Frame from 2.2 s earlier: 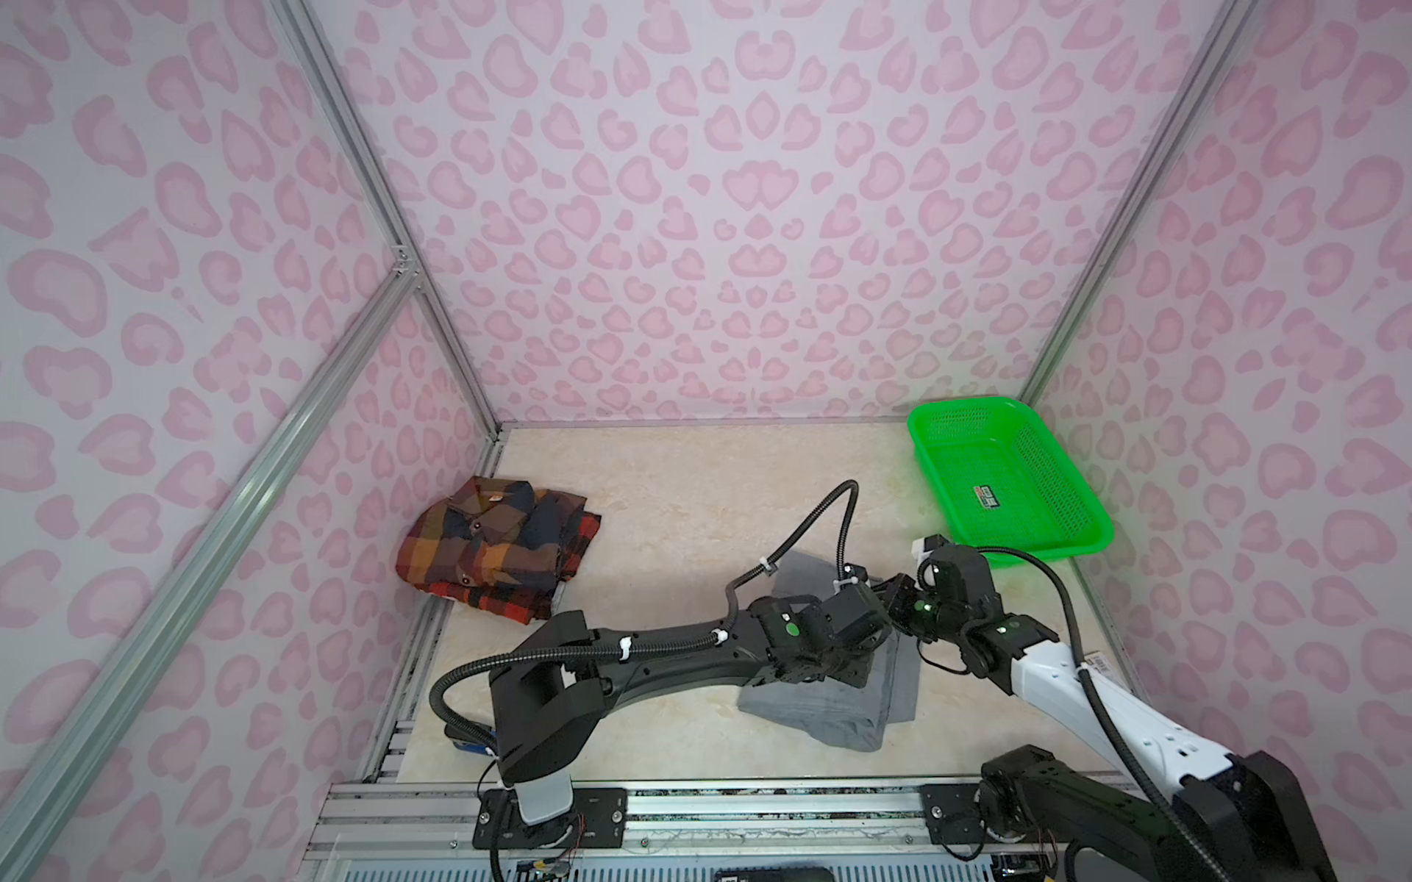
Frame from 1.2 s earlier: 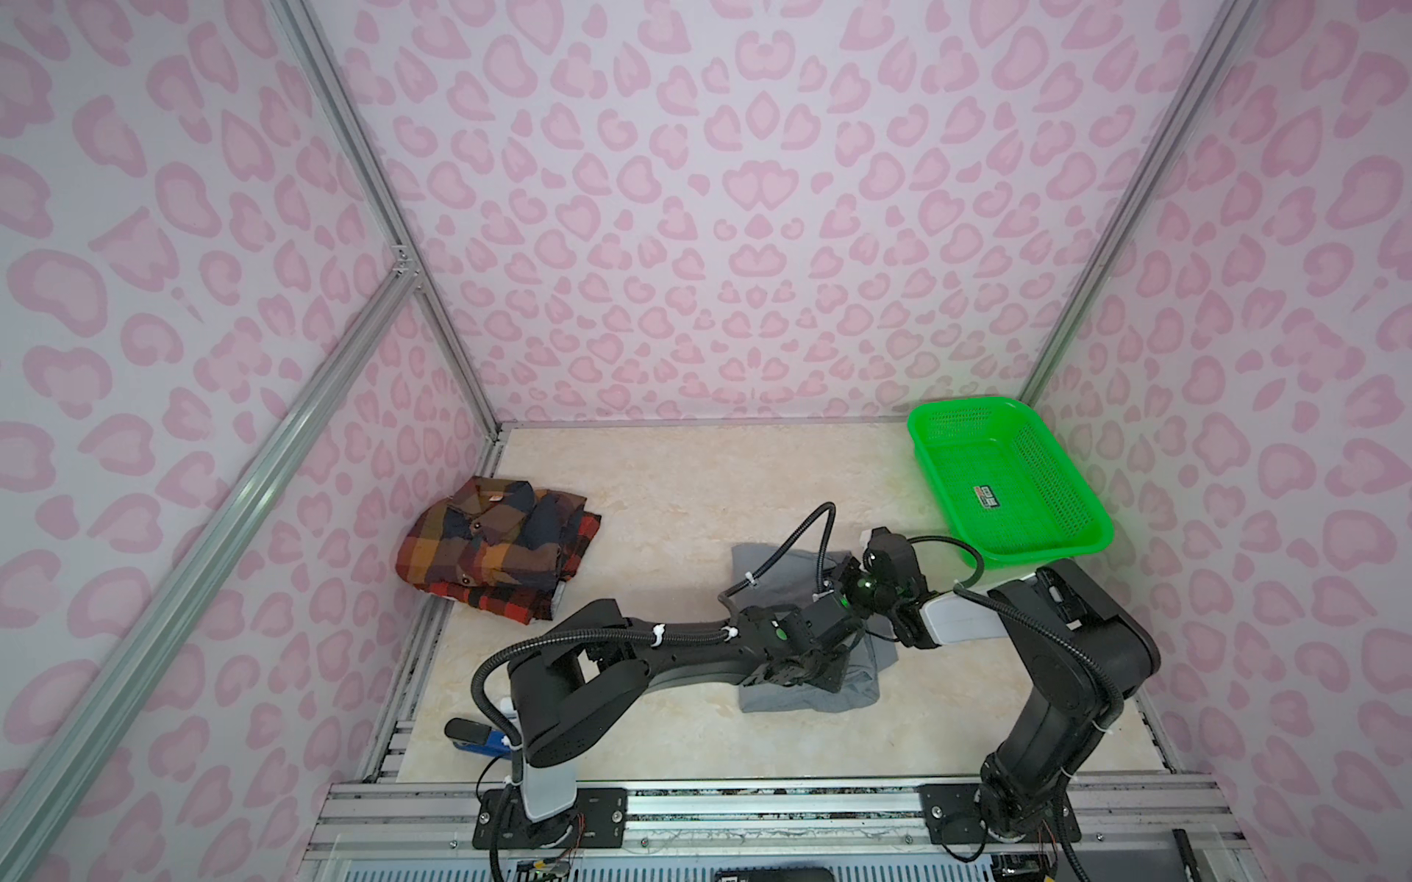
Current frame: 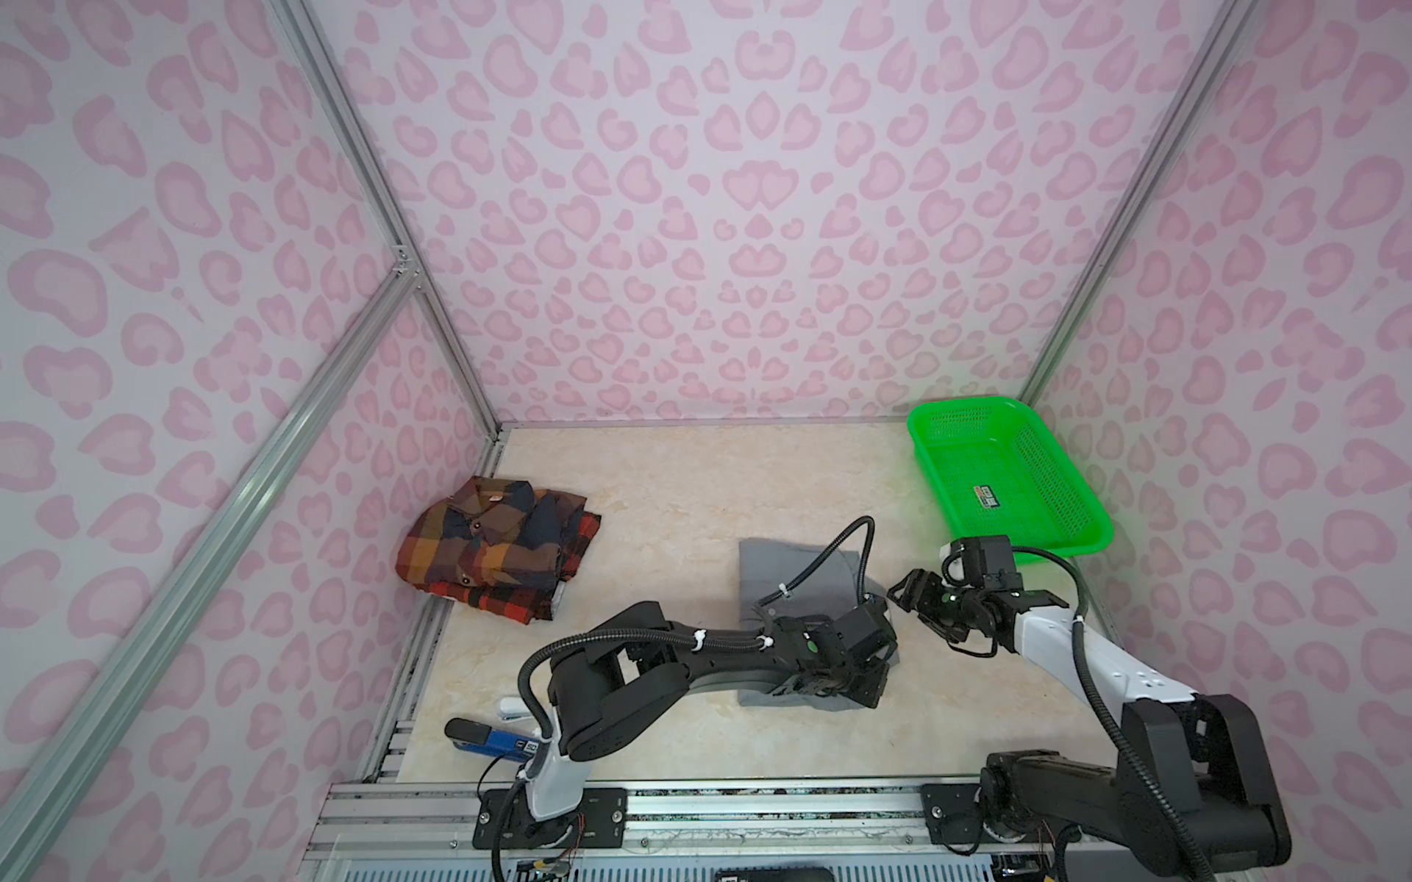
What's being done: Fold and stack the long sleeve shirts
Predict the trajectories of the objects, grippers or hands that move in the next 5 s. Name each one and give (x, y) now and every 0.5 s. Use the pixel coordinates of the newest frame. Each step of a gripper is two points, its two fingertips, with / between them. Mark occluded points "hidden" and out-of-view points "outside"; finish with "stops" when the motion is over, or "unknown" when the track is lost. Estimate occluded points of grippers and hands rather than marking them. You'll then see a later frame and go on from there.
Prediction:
grey long sleeve shirt: (812, 624) (811, 625) (810, 626) (817, 626) (808, 632) (834, 613) (901, 609) (869, 613) (811, 618) (777, 629) (773, 636)
robot's left gripper: (871, 679)/(882, 684) (866, 644)/(880, 651) (816, 659)/(829, 664) (827, 663)/(839, 669) (818, 664)/(830, 669) (789, 592)/(808, 598) (730, 558)/(753, 564) (713, 581)/(734, 585) (654, 613)/(671, 616) (628, 632)/(646, 631) (623, 633)/(644, 631)
robot's right gripper: (890, 593)/(918, 614) (873, 608)/(899, 625) (861, 613)/(881, 624) (854, 625)/(867, 633) (851, 621)/(852, 622) (874, 592)/(874, 592) (916, 567)/(916, 567) (904, 559)/(905, 559) (770, 592)/(771, 592) (708, 653)/(728, 639) (724, 613)/(753, 602)

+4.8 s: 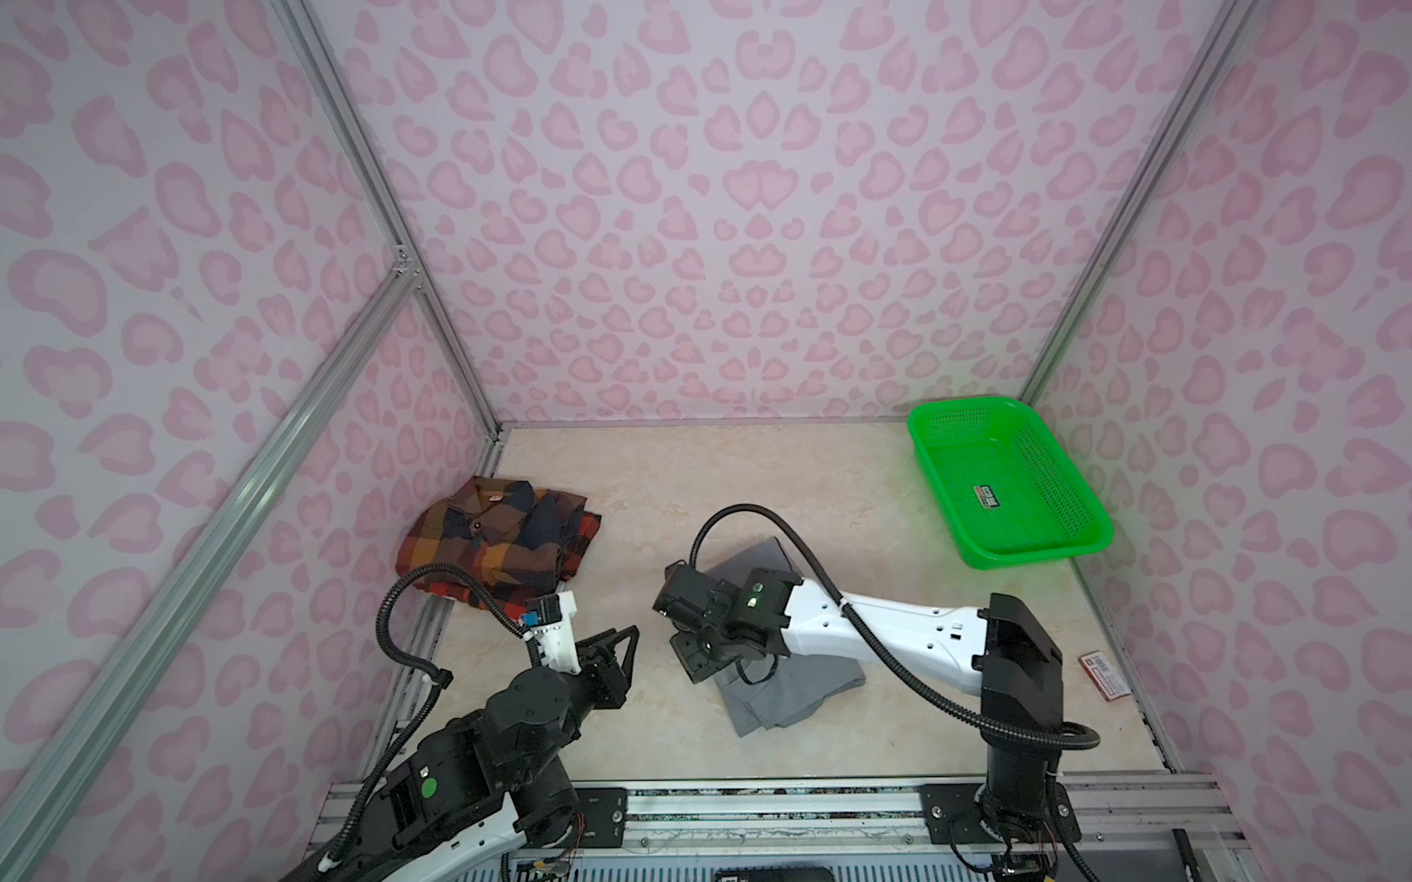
grey long sleeve shirt: (774, 637) (770, 635) (765, 644) (761, 653) (753, 661) (713, 668) (727, 655) (776, 630) (805, 617) stops
robot's left gripper: (618, 631)/(638, 629) (646, 643)/(667, 640) (654, 651)/(674, 648) (672, 650)/(692, 647) (687, 646)/(706, 644) (686, 600)/(707, 598) (656, 614)/(679, 611) (655, 621)/(678, 617) (690, 630)/(718, 628) (737, 648)/(759, 649) (691, 657)/(744, 657)
robot's right gripper: (686, 657)/(716, 638) (789, 596)/(806, 593) (745, 621)/(754, 618) (788, 596)/(802, 595) (817, 687)/(829, 684) (744, 711)/(756, 706) (724, 650)/(734, 644) (796, 609)/(799, 609) (780, 598)/(805, 609) (843, 625)/(860, 633) (847, 589)/(877, 600)

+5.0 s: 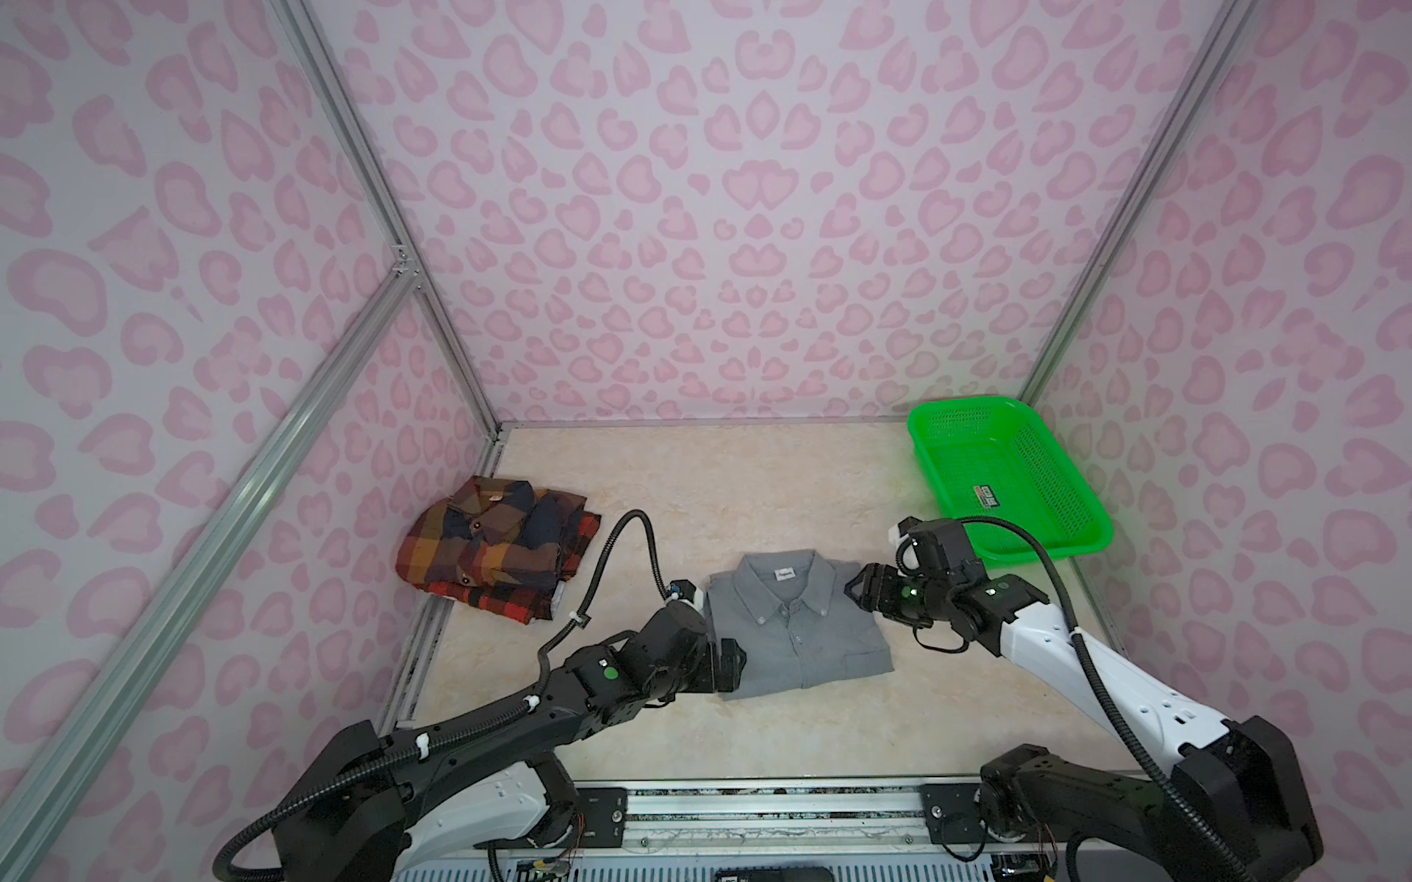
grey long sleeve shirt: (797, 624) (793, 623) (766, 609) (707, 570) (626, 551) (545, 532) (514, 536) (499, 551) (490, 555) stops
robot's left gripper: (691, 657)/(744, 657) (703, 660)/(753, 662) (738, 653)/(739, 653) (667, 559)/(671, 558) (516, 527)/(520, 525) (472, 513)/(477, 511) (431, 512)/(465, 487) (415, 504)/(457, 468) (444, 516)/(496, 476) (508, 561)/(562, 533) (526, 573)/(580, 556)
robot's right gripper: (847, 589)/(877, 600) (848, 629)/(879, 638) (808, 633)/(813, 634) (718, 577)/(719, 577) (556, 549)/(558, 549) (534, 546)/(536, 545) (544, 548)/(545, 548) (529, 552)/(550, 549) (569, 489)/(616, 487) (805, 458)/(855, 463) (941, 538)/(997, 551)

